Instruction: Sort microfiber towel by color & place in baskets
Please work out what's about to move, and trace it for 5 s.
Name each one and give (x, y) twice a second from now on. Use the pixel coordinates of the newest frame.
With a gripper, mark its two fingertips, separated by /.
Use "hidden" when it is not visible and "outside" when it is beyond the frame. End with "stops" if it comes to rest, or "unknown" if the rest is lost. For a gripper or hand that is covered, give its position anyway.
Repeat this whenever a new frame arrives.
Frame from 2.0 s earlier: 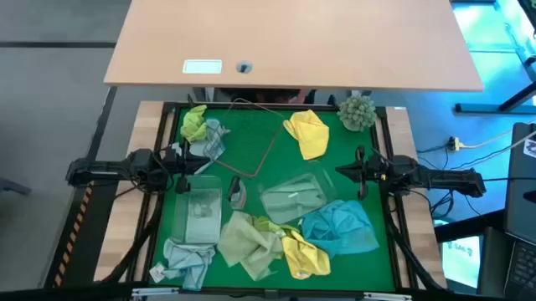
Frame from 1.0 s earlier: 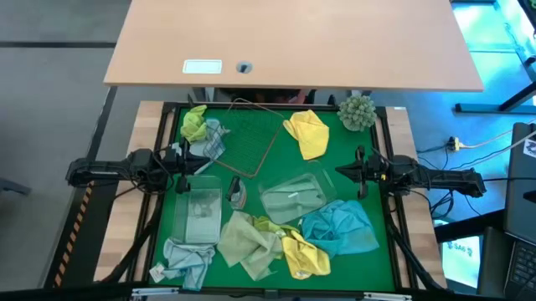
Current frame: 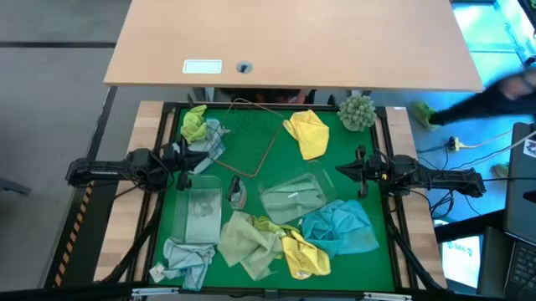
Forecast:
lime green towel: (194, 125) (194, 125) (194, 125) (194, 125) (194, 125) (194, 125) (194, 125) (195, 125) (196, 124) (196, 124) (201, 114)
robot's left gripper: (208, 153)/(208, 154) (203, 138)/(205, 144) (185, 119)/(190, 123) (178, 110)/(185, 113) (186, 110)/(193, 113) (193, 122)/(201, 124) (194, 131)/(202, 133) (190, 132)/(198, 135) (195, 132)/(202, 135) (200, 136)/(201, 136) (203, 108)/(203, 108)

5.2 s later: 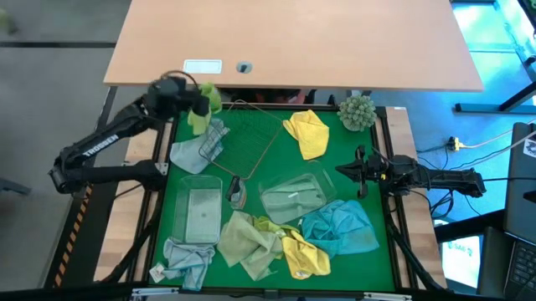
lime green towel: (204, 108) (225, 103) (236, 137) (237, 148) (239, 150) stops
robot's left gripper: (201, 89)/(201, 89) (216, 76)/(216, 76) (232, 112)/(232, 112) (249, 138)/(249, 138) (249, 141)/(250, 143) (247, 139)/(252, 145) (239, 125)/(245, 131) (198, 133)/(206, 139) (183, 144)/(191, 151) (183, 158)/(190, 164) (187, 158)/(194, 164)

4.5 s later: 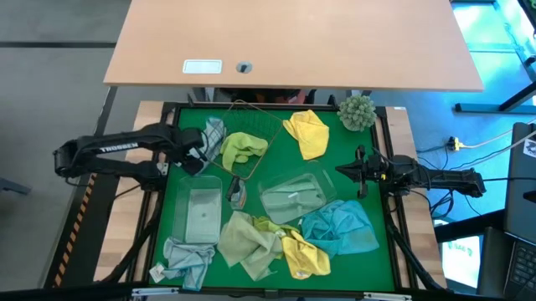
light blue towel: (199, 148) (200, 147) (201, 147) (202, 145) (203, 143) (200, 137) (201, 132) (206, 128) (210, 149) (206, 170) (195, 183)
clear plastic container: (198, 211) (199, 207) (200, 204) stops
robot's left gripper: (183, 158)/(190, 164) (187, 158)/(194, 164) (188, 156)/(195, 161) (192, 158)/(192, 159) (194, 153)/(194, 153) (194, 135)/(194, 136) (193, 107)/(193, 107) (192, 109)/(192, 109) (194, 128)/(194, 128) (189, 153)/(189, 153) (176, 174)/(176, 174)

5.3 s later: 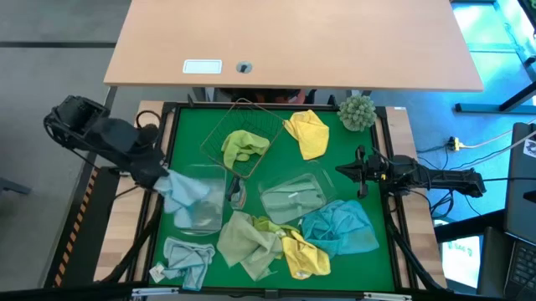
light blue towel: (183, 196) (204, 194) (204, 200) stops
robot's left gripper: (170, 176)/(170, 176) (189, 182)/(189, 182) (198, 191)/(199, 192) (199, 196)/(200, 197) (195, 198)/(200, 202) (189, 210)/(194, 216) (188, 220)/(192, 224) (187, 244)/(192, 248) (183, 256)/(187, 261) stops

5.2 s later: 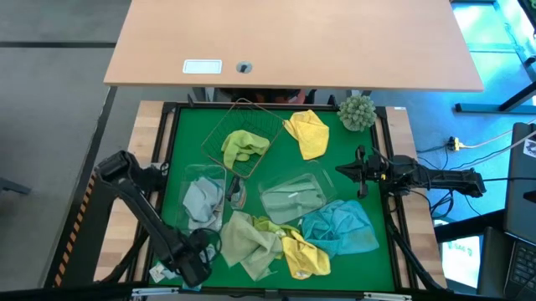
light blue towel with tag: (187, 262) (186, 262) (185, 263) (196, 260) (210, 255) (213, 222) (206, 185) (202, 180) (203, 192) (200, 200) (203, 199)
robot's left gripper: (187, 257)/(191, 262) (189, 254)/(193, 259) (190, 258)/(190, 258) (194, 266)/(194, 266) (204, 253)/(204, 253) (204, 217)/(204, 217) (191, 157)/(191, 157) (195, 149)/(195, 149) (189, 194)/(189, 194) (178, 206)/(178, 206) (209, 175)/(209, 175)

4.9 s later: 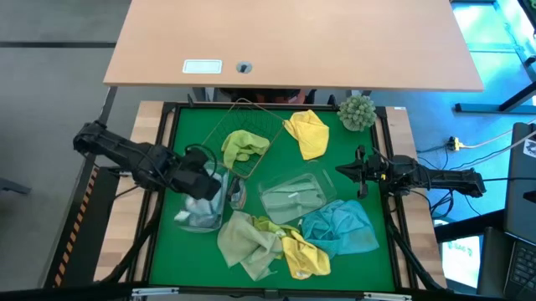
robot's left gripper: (207, 180)/(207, 180) (202, 188)/(202, 188) (203, 199)/(203, 199) (200, 198)/(204, 201) (199, 196)/(205, 201) (201, 193)/(206, 200) (207, 188)/(211, 196) stops
robot's right gripper: (336, 169)/(336, 168) (336, 169)/(336, 169) (336, 169)/(336, 169) (337, 168)/(337, 168) (338, 168)/(337, 166) (342, 181)/(339, 172) (350, 183)/(347, 174) (349, 203)/(345, 196) (349, 204)/(348, 197) (348, 210)/(347, 203) (348, 220)/(346, 211)

